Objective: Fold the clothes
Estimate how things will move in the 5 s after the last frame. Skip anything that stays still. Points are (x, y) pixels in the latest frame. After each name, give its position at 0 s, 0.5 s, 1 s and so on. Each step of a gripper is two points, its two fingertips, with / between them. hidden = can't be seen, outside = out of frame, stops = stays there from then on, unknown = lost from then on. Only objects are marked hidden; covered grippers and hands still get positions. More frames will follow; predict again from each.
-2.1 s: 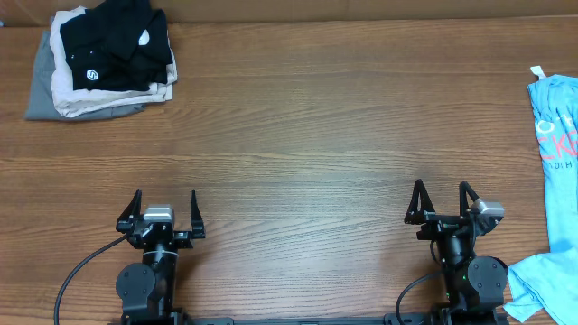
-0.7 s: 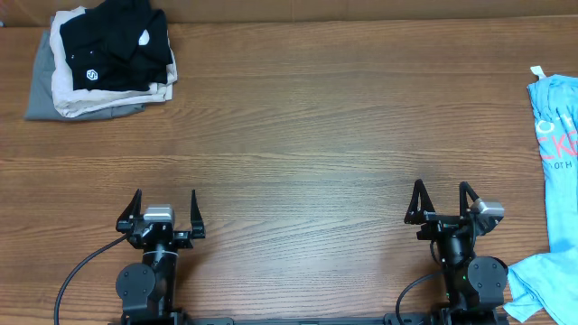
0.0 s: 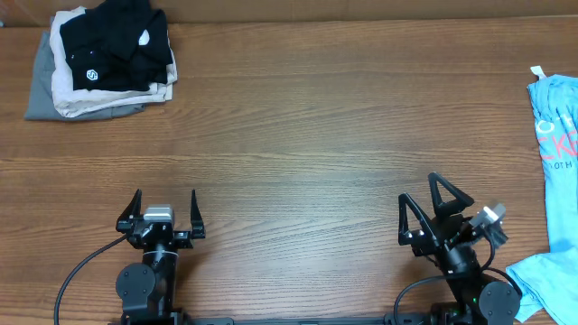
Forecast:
light blue T-shirt: (562, 197) (562, 197) (562, 197) (562, 197) (562, 197) (562, 197) (562, 197) (562, 197) (562, 197) (562, 198) (553, 186)
robot's right gripper: (402, 194)/(431, 174) (451, 130)/(504, 140) (529, 106)/outside (549, 128)/outside outside (571, 187)/outside (576, 193)/outside outside outside outside outside

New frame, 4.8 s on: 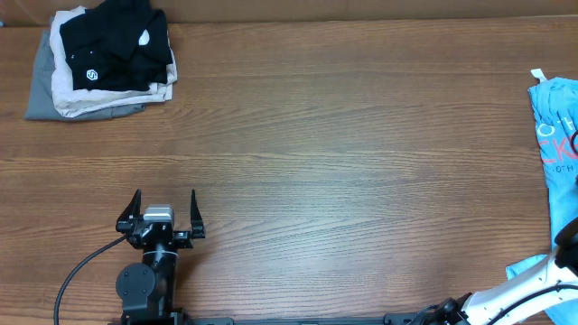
light blue T-shirt: (564, 199) (538, 167) (444, 148) (350, 129) (294, 117) (294, 117) (295, 119) (320, 123) (340, 127) stops
robot's right gripper: outside (524, 94)/(524, 94) (304, 100)/(306, 100) (335, 93)/(378, 94) (383, 91)/(419, 101) (370, 116)/(399, 124) (395, 128)/(395, 129) (459, 148)/(459, 148) (468, 131)/(503, 162) (432, 96)/(456, 131) (425, 102)/(449, 136)

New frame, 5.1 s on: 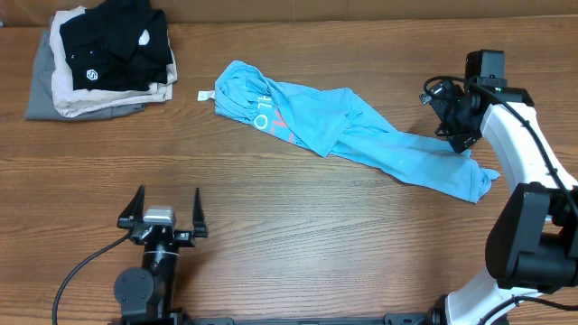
robot's left gripper: (144, 187)/(195, 189) (167, 171)/(219, 190) (223, 93)/(253, 130) (312, 129)/(330, 150) (307, 133)/(346, 147) (288, 131)/(327, 135) (288, 139)/(325, 136) (295, 138)/(331, 133) (300, 137)/(334, 128) (310, 135)/(324, 132) (313, 132)/(313, 132)

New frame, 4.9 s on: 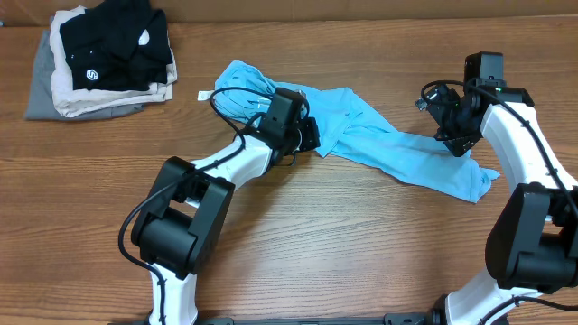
light blue T-shirt: (343, 130) (346, 131) (319, 139) (296, 145) (286, 141) (256, 132) (255, 147) (260, 152) stops
robot's left gripper: (314, 132)/(315, 132) (301, 117)/(301, 117) (242, 56)/(242, 56) (233, 56)/(233, 56) (224, 49)/(224, 49) (185, 19)/(185, 19) (199, 42)/(201, 42) (191, 106)/(230, 103) (186, 127)/(233, 124) (192, 131)/(237, 127) (192, 131)/(237, 127)
robot's right gripper: (420, 109)/(445, 141) (420, 109)/(445, 141) (420, 109)/(446, 141) (405, 105)/(433, 133) (340, 114)/(372, 125) (315, 132)/(357, 133) (316, 123)/(358, 133) (321, 97)/(360, 109) (344, 107)/(364, 114) (337, 122)/(351, 126) (345, 128)/(345, 128)

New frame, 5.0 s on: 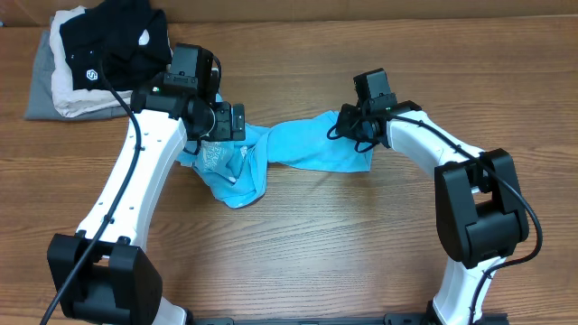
light blue T-shirt: (260, 152) (280, 142) (321, 135) (341, 136) (340, 137) (340, 136) (349, 131) (357, 126) stops
robot's left gripper: (192, 131)/(237, 127) (192, 135)/(237, 131) (212, 159)/(254, 154) (251, 180)/(291, 179) (258, 167)/(297, 165) (259, 167)/(260, 167) (242, 104)/(247, 104) (228, 116)/(265, 114) (241, 125)/(279, 123) (250, 131)/(274, 130) (245, 127)/(267, 126)
robot's right gripper: (345, 128)/(345, 128) (403, 104)/(403, 104) (470, 106)/(471, 107) (474, 110)/(475, 111) (471, 112)/(473, 114) (468, 114)/(468, 114) (479, 100)/(480, 100) (464, 91)/(481, 108) (459, 95)/(481, 116) stops

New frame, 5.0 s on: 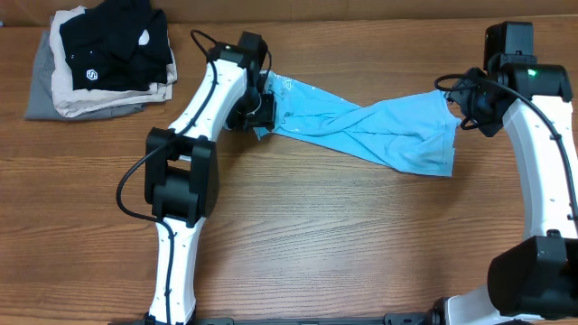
light blue T-shirt: (357, 126) (357, 126) (357, 126) (357, 126) (354, 126) (348, 124) (341, 124) (328, 123) (298, 119) (289, 128) (266, 131)
robot's left gripper: (245, 127)/(267, 126) (240, 123)/(257, 122) (239, 127)/(256, 126) (247, 124)/(248, 124) (241, 114)/(242, 114) (233, 102)/(233, 102) (213, 91)/(213, 91) (213, 82)/(213, 82) (199, 41)/(199, 41) (186, 48)/(187, 47) (145, 62)/(146, 62)
robot's right gripper: (456, 98)/(479, 119) (456, 98)/(479, 119) (456, 98)/(479, 119) (456, 99)/(479, 119) (455, 97)/(480, 120) (449, 98)/(476, 123) (427, 93)/(457, 121) (360, 97)/(385, 123) (302, 91)/(323, 120) (288, 88)/(310, 111) (292, 128)/(318, 119)

